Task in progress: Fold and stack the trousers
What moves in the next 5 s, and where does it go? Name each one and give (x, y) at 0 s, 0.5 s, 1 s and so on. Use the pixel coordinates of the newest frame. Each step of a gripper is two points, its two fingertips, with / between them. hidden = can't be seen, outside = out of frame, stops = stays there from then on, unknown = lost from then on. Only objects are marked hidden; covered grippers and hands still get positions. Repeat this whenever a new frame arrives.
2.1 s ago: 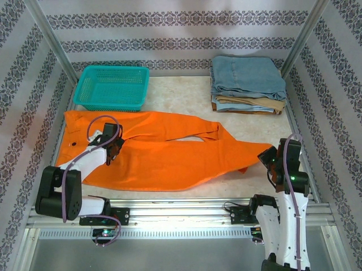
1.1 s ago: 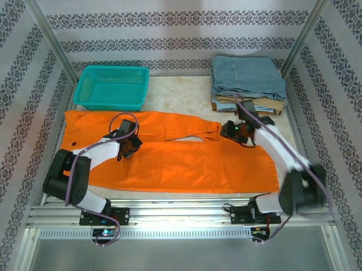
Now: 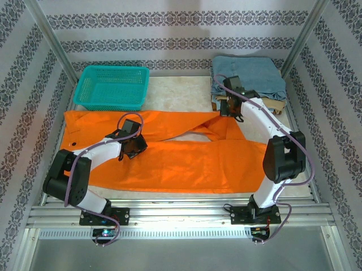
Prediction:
orange trousers: (160, 154) (161, 151) (161, 154) (160, 154) (159, 155) (159, 155) (159, 155) (162, 153) (169, 153) stops
robot's left gripper: (143, 148)/(143, 148) (142, 147)/(142, 147) (140, 146)/(140, 146) (130, 145)/(130, 145) (131, 151)/(131, 151) (134, 152)/(134, 152) (135, 150)/(135, 150) (135, 148)/(135, 148) (135, 146)/(135, 146) (137, 141)/(137, 141) (130, 136)/(140, 130)
robot's right gripper: (230, 112)/(230, 112) (227, 84)/(227, 84) (228, 108)/(229, 108) (217, 159)/(229, 157) (234, 123)/(247, 127) (241, 129)/(257, 137) (244, 133)/(245, 133) (249, 106)/(249, 106) (265, 107)/(265, 108) (267, 120)/(268, 120) (266, 117)/(266, 117)

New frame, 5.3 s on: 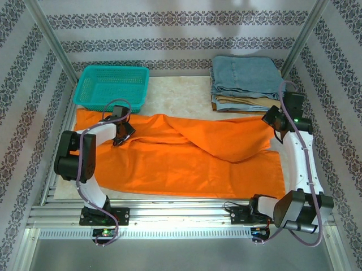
orange trousers: (171, 156) (172, 154) (172, 154) (173, 155) (173, 157) (180, 163) (189, 164) stops
robot's left gripper: (122, 139)/(129, 132) (119, 139)/(124, 132) (121, 140)/(126, 134) (118, 137)/(126, 127) (127, 148)/(133, 142) (140, 161)/(144, 157) (128, 131)/(137, 123) (102, 138)/(109, 131) (107, 137)/(114, 127) (111, 129)/(111, 129) (106, 121)/(106, 121)
robot's right gripper: (273, 118)/(273, 118) (276, 114)/(277, 114) (281, 100)/(285, 105) (260, 102)/(271, 110) (190, 134)/(190, 134) (212, 144)/(212, 144) (219, 138)/(219, 138) (214, 135)/(214, 135) (211, 138)/(212, 138) stops

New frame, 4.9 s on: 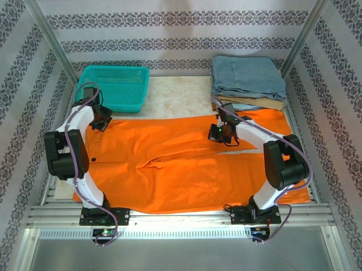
orange trousers: (188, 163) (186, 161) (183, 157) (182, 155) (183, 155) (179, 159) (179, 160) (179, 160) (180, 160) (180, 160) (182, 150)
robot's left gripper: (108, 122)/(108, 122) (104, 119)/(104, 119) (101, 104)/(101, 104) (92, 120)/(98, 107) (126, 150)/(132, 141) (123, 159)/(125, 154) (120, 158)/(123, 151) (123, 156)/(127, 148) (127, 143)/(132, 136) (134, 156)/(140, 150) (140, 141)/(144, 135)
robot's right gripper: (211, 138)/(211, 138) (211, 138)/(211, 139) (215, 137)/(215, 137) (220, 136)/(221, 137) (238, 131)/(238, 132) (228, 137)/(229, 137) (245, 135)/(245, 135) (253, 135)/(253, 135) (252, 132)/(252, 132) (236, 162)/(236, 162) (242, 143)/(242, 143)

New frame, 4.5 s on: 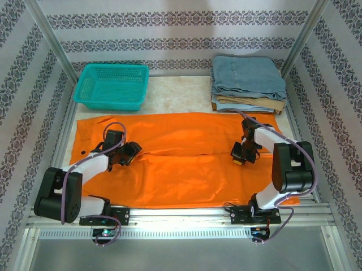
orange trousers: (180, 160) (182, 150) (183, 149) (183, 149) (182, 151) (183, 151) (185, 151) (186, 150) (186, 150) (188, 149) (188, 145)
robot's left gripper: (134, 157)/(140, 150) (140, 141)/(144, 135) (106, 140)/(111, 131) (92, 183)/(98, 168) (93, 184)/(95, 180) (95, 177)/(95, 176) (99, 168)/(99, 168) (99, 164)/(99, 164) (99, 162)/(99, 162) (97, 158)/(97, 157) (91, 144)/(91, 144)
robot's right gripper: (236, 162)/(236, 162) (241, 143)/(242, 143) (232, 134)/(235, 136) (222, 139)/(230, 142) (223, 141)/(233, 144) (225, 163)/(230, 169) (230, 182)/(234, 187) (225, 185)/(230, 192) (224, 190)/(229, 197) (227, 192)/(227, 192) (231, 165)/(231, 165)

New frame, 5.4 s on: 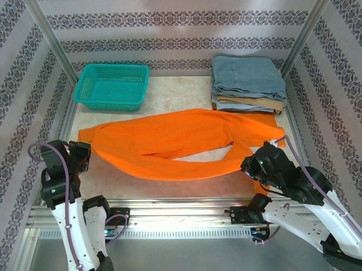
orange trousers: (187, 142) (184, 140) (177, 138) (175, 133) (176, 132) (177, 133) (179, 135) (181, 153) (181, 158) (175, 157) (167, 156)
robot's left gripper: (87, 145)/(87, 145) (87, 140)/(87, 140) (91, 125)/(91, 125) (93, 116)/(93, 116) (94, 116)/(98, 106) (105, 119)/(108, 114) (115, 136)/(115, 136) (98, 146)/(98, 146) (138, 136)/(138, 136) (118, 138)/(118, 138) (105, 142)/(105, 142)
robot's right gripper: (243, 163)/(243, 163) (243, 142)/(243, 142) (229, 123)/(229, 123) (222, 110)/(222, 110) (222, 109)/(226, 110) (203, 112)/(205, 112) (188, 137)/(188, 137) (185, 163)/(186, 163) (214, 147)/(220, 148) (225, 151)/(233, 153) (214, 169)/(226, 171)

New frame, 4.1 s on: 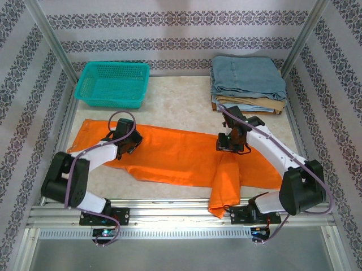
orange trousers: (180, 158) (173, 157) (166, 156) (160, 155) stops
robot's left gripper: (138, 139)/(138, 139) (114, 139)/(114, 138) (105, 142)/(105, 142) (108, 138)/(108, 138) (108, 137)/(108, 137) (111, 133)/(111, 133) (115, 135)/(115, 135) (119, 135)/(119, 135) (121, 137)/(121, 137) (122, 137)/(122, 137) (127, 138)/(127, 138)
robot's right gripper: (219, 149)/(225, 150) (225, 153)/(234, 155) (215, 171)/(226, 173) (214, 180)/(217, 180) (228, 161)/(228, 161) (248, 139)/(248, 140) (236, 126)/(244, 127) (254, 145)/(263, 151) (221, 148)/(232, 152) (226, 145)/(236, 150) (227, 162)/(233, 168)

